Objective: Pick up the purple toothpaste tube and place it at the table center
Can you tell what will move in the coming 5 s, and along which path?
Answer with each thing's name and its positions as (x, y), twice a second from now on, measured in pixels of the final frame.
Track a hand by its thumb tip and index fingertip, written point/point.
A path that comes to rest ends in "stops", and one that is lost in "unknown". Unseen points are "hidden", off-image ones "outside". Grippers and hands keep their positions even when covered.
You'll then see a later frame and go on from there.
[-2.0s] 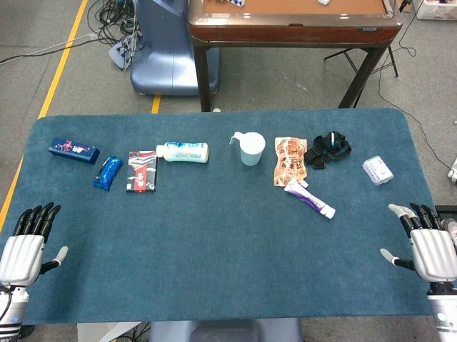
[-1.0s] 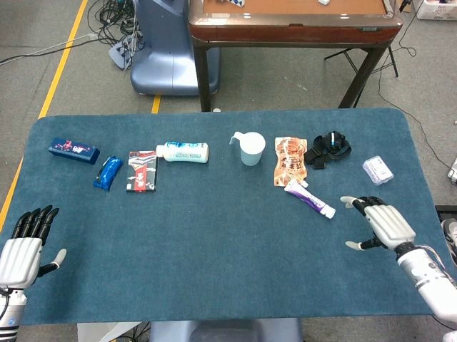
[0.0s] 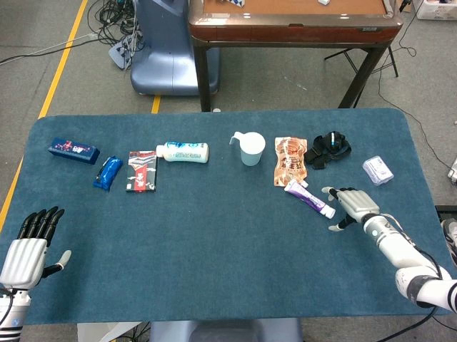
purple toothpaste tube: (309, 198) (306, 201) (296, 209) (294, 211) (294, 212) (294, 212) (294, 212) (291, 211) (277, 215) (243, 230) (211, 240)
left robot hand: (69, 252)/(64, 210) (69, 253)/(62, 211) (65, 254)/(57, 213) (60, 256)/(51, 214) (61, 256)/(52, 214) (61, 255)/(52, 214) (59, 256)/(50, 215) (63, 253)/(55, 212) (85, 239)/(83, 196) (105, 217)/(108, 173) (92, 193)/(123, 162)
right robot hand: (329, 228)/(323, 190) (319, 238)/(310, 200) (292, 254)/(276, 215) (288, 241)/(270, 202) (301, 222)/(289, 194) (298, 221)/(288, 198) (296, 218)/(288, 199) (293, 216)/(286, 200) (280, 220)/(274, 204) (246, 236)/(241, 218) (214, 246)/(210, 227)

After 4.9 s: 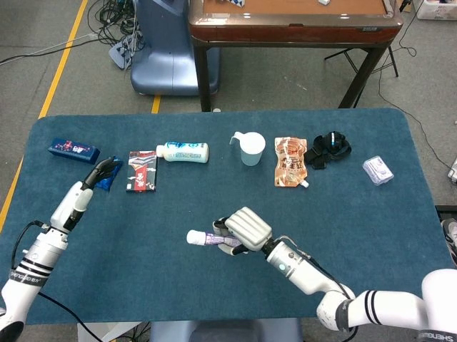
purple toothpaste tube: (216, 240) (190, 238) (179, 234) (171, 230) (169, 230) (169, 228) (171, 228) (182, 229) (215, 230) (223, 234) (228, 237)
left robot hand: (87, 192)/(120, 162) (113, 196)/(135, 161) (130, 196)/(144, 160) (143, 202)/(156, 165) (155, 207)/(167, 167) (160, 208)/(171, 168) (160, 207)/(172, 167) (157, 207)/(169, 167) (139, 210)/(147, 167) (126, 219)/(124, 175) (106, 227)/(96, 181)
right robot hand: (219, 246)/(215, 227) (192, 244)/(190, 225) (180, 239)/(179, 221) (173, 237)/(172, 219) (169, 236)/(169, 218) (168, 234)/(169, 216) (170, 232)/(170, 215) (179, 233)/(179, 216) (215, 232)/(208, 213) (239, 228)/(225, 196) (289, 224)/(280, 189)

